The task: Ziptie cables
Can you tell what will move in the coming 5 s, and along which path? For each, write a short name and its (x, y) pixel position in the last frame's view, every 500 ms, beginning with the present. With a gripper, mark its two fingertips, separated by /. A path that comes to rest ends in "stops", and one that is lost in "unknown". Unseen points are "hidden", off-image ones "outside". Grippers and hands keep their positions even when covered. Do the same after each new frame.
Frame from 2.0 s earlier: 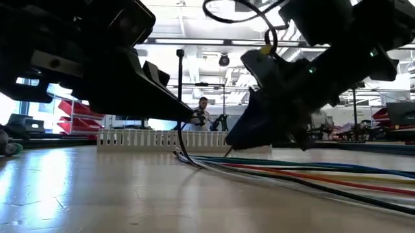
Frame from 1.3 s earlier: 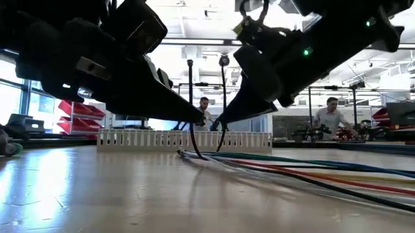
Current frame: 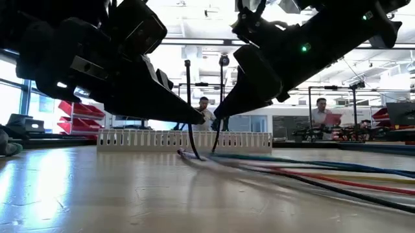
black zip tie: (202, 112) (201, 119) (198, 121) (196, 123) (198, 123) (200, 124) (198, 119) (195, 122) (194, 123) (196, 122) (199, 121)
right gripper: (215, 113)/(218, 116) (214, 112)/(217, 115) (206, 117)/(209, 120) (218, 142)/(226, 145) (221, 144)/(227, 147) (221, 140)/(225, 144) (211, 127)/(215, 130) (217, 137)/(226, 142) (208, 145)/(221, 153) (211, 143)/(219, 149) (213, 141)/(217, 145)

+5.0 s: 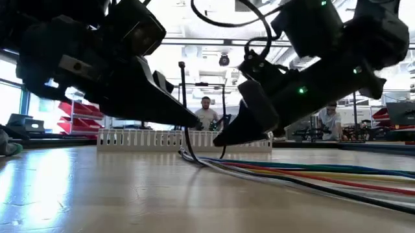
black zip tie: (199, 121) (207, 115) (210, 112) (213, 109) (212, 106) (211, 104) (208, 101) (206, 98) stops
bundle of multicolored cables: (309, 177) (311, 171) (314, 169) (316, 167) (316, 166) stops
left gripper: (199, 124)/(198, 119) (204, 118)/(204, 113) (208, 112)/(207, 107) (210, 106)/(209, 101) (211, 103)/(209, 98) (210, 102)/(209, 97) (208, 101)/(207, 96) stops
right gripper: (213, 141)/(217, 145) (217, 136)/(220, 140) (217, 131)/(220, 134) (215, 125)/(219, 128) (212, 119)/(216, 123) (210, 115)/(213, 119) (207, 111)/(211, 115) (204, 108)/(208, 111) stops

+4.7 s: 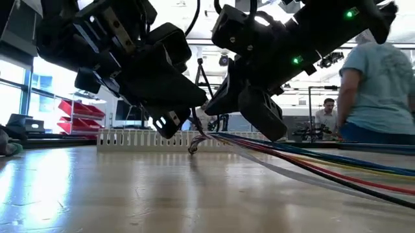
black zip tie: (206, 99) (204, 100) (202, 101) (202, 105) (203, 109) (203, 110) (202, 112) (202, 114) (202, 114) (203, 111) (205, 110)
bundle of multicolored cables: (314, 164) (314, 164) (313, 166) (313, 171) (313, 174) (313, 174) (312, 176) (311, 178) (311, 178) (312, 175) (313, 173)
left gripper: (206, 100)/(205, 95) (205, 102)/(204, 97) (204, 106)/(203, 101) (207, 114)/(206, 109) (210, 119)/(208, 113) (208, 119)/(206, 114) (206, 119)/(205, 114) (206, 118)/(204, 113) (206, 118)/(204, 113) (208, 119)/(207, 114) (211, 120)/(210, 114)
right gripper: (204, 109)/(208, 113) (202, 105)/(205, 110) (198, 99)/(202, 104) (195, 98)/(199, 103) (195, 98)/(199, 103) (197, 101)/(201, 106) (200, 96)/(201, 106) (203, 96)/(202, 108) (204, 104)/(206, 111) (199, 98)/(202, 102) (198, 83)/(202, 88)

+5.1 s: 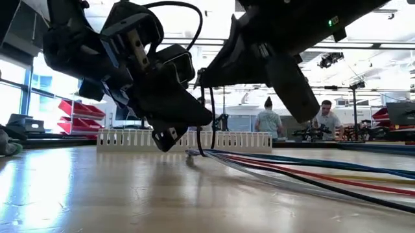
black zip tie: (205, 110) (204, 111) (204, 108) (205, 113) (207, 109) (207, 118) (207, 120) (207, 119) (206, 118) (205, 121) (204, 124)
left gripper: (211, 120)/(211, 115) (209, 120)/(208, 115) (205, 109)/(201, 93) (208, 104)/(206, 90) (215, 87)/(212, 75) (217, 90)/(216, 84) (216, 96)/(215, 90) (216, 97)/(215, 91) (215, 97)/(215, 91) (214, 102)/(214, 97) (213, 107)/(213, 102)
right gripper: (198, 80)/(202, 85) (201, 98)/(205, 102) (206, 101)/(209, 106) (206, 102)/(209, 106) (206, 103)/(209, 107) (207, 101)/(210, 105) (208, 91)/(211, 98) (208, 77)/(212, 88) (209, 63)/(213, 79) (206, 71)/(210, 81) (203, 79)/(206, 83)

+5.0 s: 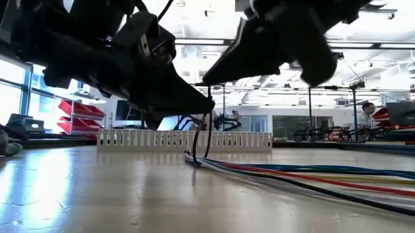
black zip tie: (204, 124) (203, 128) (202, 128) (201, 124) (200, 114) (198, 116) (198, 110) (198, 93) (198, 77) (192, 67) (188, 77)
left gripper: (213, 107)/(213, 102) (213, 112)/(212, 107) (211, 111)/(210, 107) (208, 113)/(207, 108) (205, 115)/(205, 111) (204, 116)/(204, 112) (204, 118)/(203, 114) (203, 121)/(202, 116) (202, 124)/(201, 119) (202, 123)/(200, 118) (201, 121)/(199, 115)
right gripper: (203, 79)/(206, 83) (207, 63)/(211, 69) (201, 94)/(204, 104) (194, 84)/(198, 88) (194, 36)/(199, 42) (189, 58)/(197, 75) outside outside outside outside (217, 133)/(225, 140)

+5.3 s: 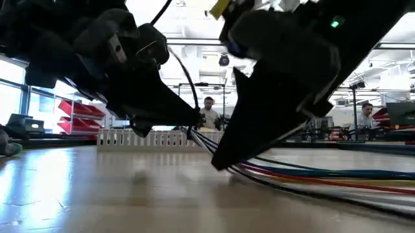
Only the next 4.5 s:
black zip tie: (188, 82) (185, 72) (130, 45) (133, 54) (133, 61) (129, 68) (134, 66) (150, 76) (158, 81) (162, 80)
bundle of multicolored cables: (304, 174) (300, 173) (296, 168) (299, 169) (301, 170) (297, 172) (293, 172) (299, 158) (304, 154) (303, 160)
left gripper: (202, 121)/(200, 115) (198, 122)/(196, 116) (193, 124)/(192, 118) (191, 128)/(190, 122) stops
right gripper: (214, 165)/(231, 166) (210, 160)/(216, 164) (182, 143)/(187, 148) (206, 144)/(213, 150) (224, 151)/(232, 157) (207, 169)/(215, 173) (188, 165)/(195, 169) (191, 123)/(200, 132) (243, 106)/(237, 109) outside

